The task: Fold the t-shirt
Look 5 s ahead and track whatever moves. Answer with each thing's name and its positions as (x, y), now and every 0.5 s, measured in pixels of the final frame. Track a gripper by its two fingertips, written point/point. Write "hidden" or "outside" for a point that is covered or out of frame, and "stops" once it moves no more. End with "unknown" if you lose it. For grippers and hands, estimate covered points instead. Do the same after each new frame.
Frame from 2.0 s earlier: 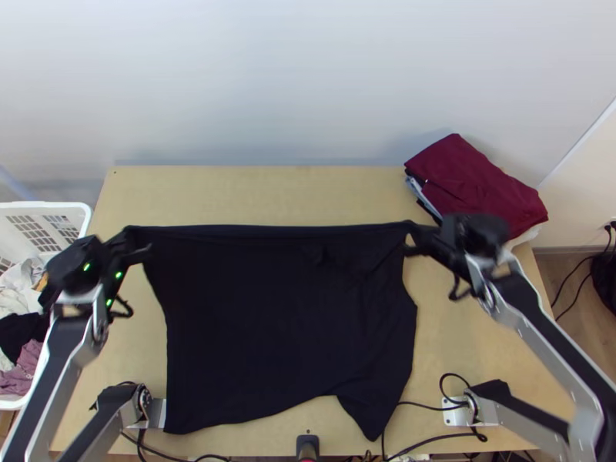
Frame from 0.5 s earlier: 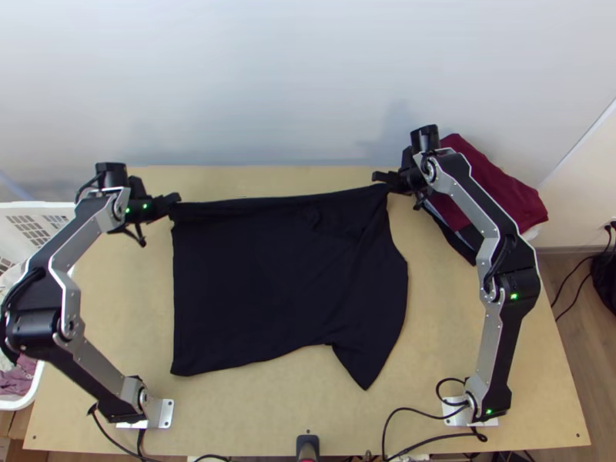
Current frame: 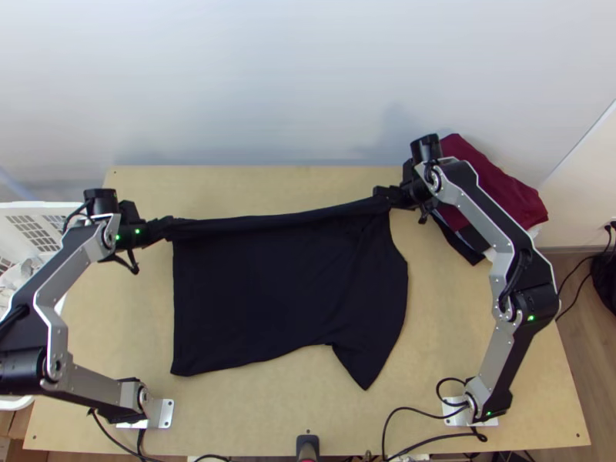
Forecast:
robot's left gripper: (171, 231)/(171, 231) (173, 248)/(173, 248) (175, 266)/(175, 266) (156, 254)/(156, 254) (152, 254)/(152, 254) (150, 255)/(150, 255) (151, 260)/(151, 260) (153, 325)/(153, 325) (165, 372)/(165, 372) (174, 371)/(174, 371) (183, 369)/(183, 369)
robot's right gripper: (388, 204)/(388, 204) (388, 230)/(388, 230) (391, 236)/(391, 236) (414, 257)/(414, 257) (417, 331)/(417, 331) (403, 336)/(403, 336) (393, 338)/(393, 338) stops

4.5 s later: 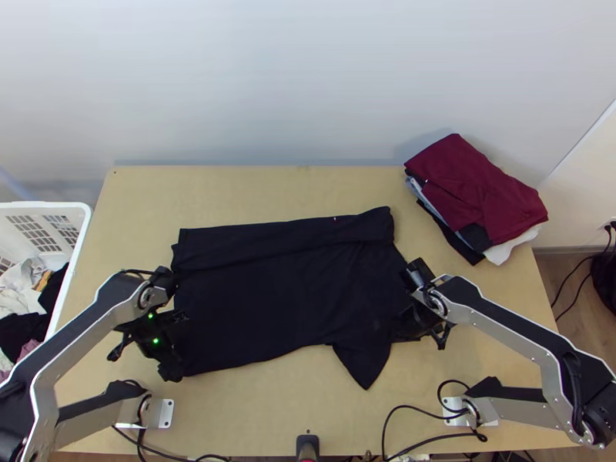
black t-shirt: (292, 289) (292, 287) (292, 285) (291, 280) (289, 268) (286, 255) stops
robot's left gripper: (174, 371)/(174, 371) (183, 369)/(183, 369) (169, 357)/(169, 357) (159, 312)/(181, 332) (158, 269)/(182, 284) (160, 236)/(185, 247) (177, 234)/(177, 234) (174, 233)/(198, 240) (183, 233)/(183, 233) (152, 251)/(152, 251) (169, 267)/(169, 267)
robot's right gripper: (386, 339)/(386, 339) (389, 339)/(389, 339) (404, 332)/(404, 332) (396, 300)/(396, 300) (390, 259)/(390, 259) (381, 218)/(381, 218) (378, 219)/(378, 219) (372, 215)/(372, 215) (369, 210)/(369, 210) (389, 171)/(389, 171) (391, 183)/(391, 183)

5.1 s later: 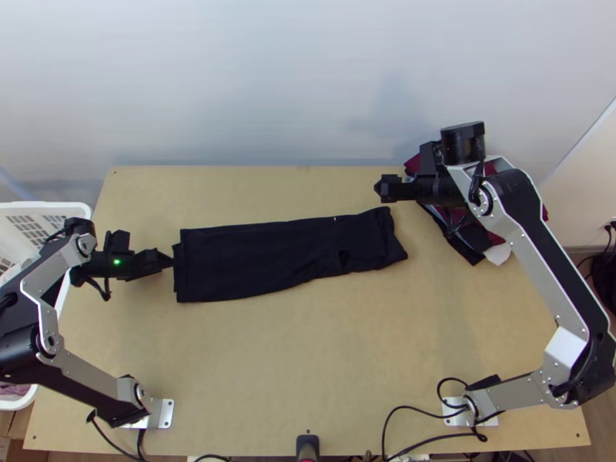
black t-shirt: (284, 253) (283, 253) (281, 253) (276, 253) (254, 255) (232, 256) (244, 253) (256, 249) (265, 245) stops
robot's left gripper: (171, 265)/(171, 265) (186, 261)/(186, 261) (206, 257)/(206, 257) (174, 260)/(174, 260) (123, 272)/(123, 272) (187, 245)/(187, 245) (236, 216)/(236, 216) (269, 219)/(269, 219) (307, 222)/(307, 222) (305, 188)/(305, 188) (209, 140)/(209, 140)
robot's right gripper: (391, 183)/(391, 183) (392, 183)/(392, 183) (392, 184)/(392, 184) (396, 183)/(396, 183) (396, 187)/(396, 187) (395, 193)/(395, 193) (399, 204)/(399, 204) (396, 209)/(396, 209) (391, 219)/(391, 219) (367, 234)/(367, 234) (318, 233)/(318, 233)

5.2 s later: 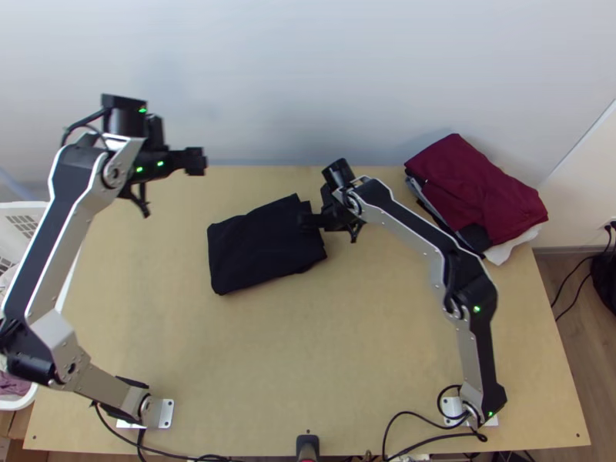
black t-shirt: (266, 244) (266, 244) (264, 245) (262, 248) (280, 228) (388, 133) (458, 95) (470, 109) (464, 128) (465, 143) (468, 157)
robot's left gripper: (184, 158)/(184, 158) (132, 155)/(132, 155) (115, 157)/(115, 157) (100, 159)/(100, 159) (88, 161)/(88, 161) (80, 164)/(80, 164) (84, 169)/(84, 169) (86, 169)/(86, 169) (87, 171)/(87, 171) (91, 171)/(91, 171) (97, 179)/(97, 179)
robot's right gripper: (311, 226)/(311, 226) (305, 230)/(305, 230) (287, 235)/(287, 235) (281, 241)/(281, 241) (279, 220)/(279, 220) (362, 111)/(362, 111) (465, 74)/(465, 74) (473, 93)/(473, 93) (471, 105)/(471, 105) (472, 130)/(472, 130) (483, 157)/(483, 157)

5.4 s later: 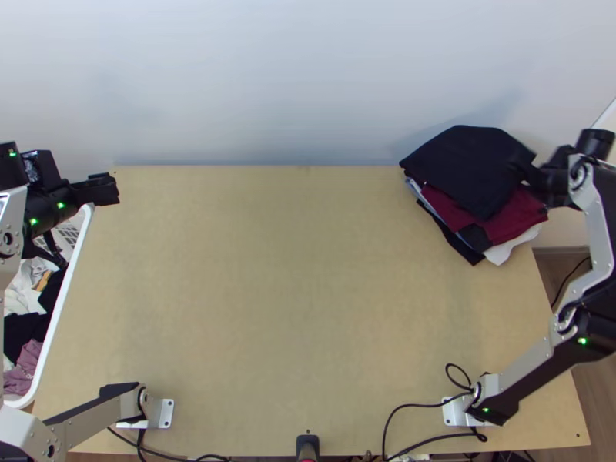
black t-shirt: (470, 167) (470, 167) (473, 170) (481, 176) (477, 178) stops
robot's left gripper: (97, 180)/(97, 180) (96, 177)/(96, 177) (91, 170)/(91, 170) (92, 170)/(92, 170) (92, 170)/(92, 170) (91, 170)/(91, 170) (91, 170)/(91, 170) (58, 133)/(58, 133) outside (35, 267)/(35, 267) (96, 280)/(96, 280)
robot's right gripper: (522, 177)/(522, 177) (546, 111)/(546, 111) (475, 150)/(475, 150) (493, 172)/(493, 172) (488, 171)/(488, 171) (544, 145)/(544, 145) (532, 181)/(532, 181) outside outside (517, 231)/(517, 231) (478, 272)/(478, 272)

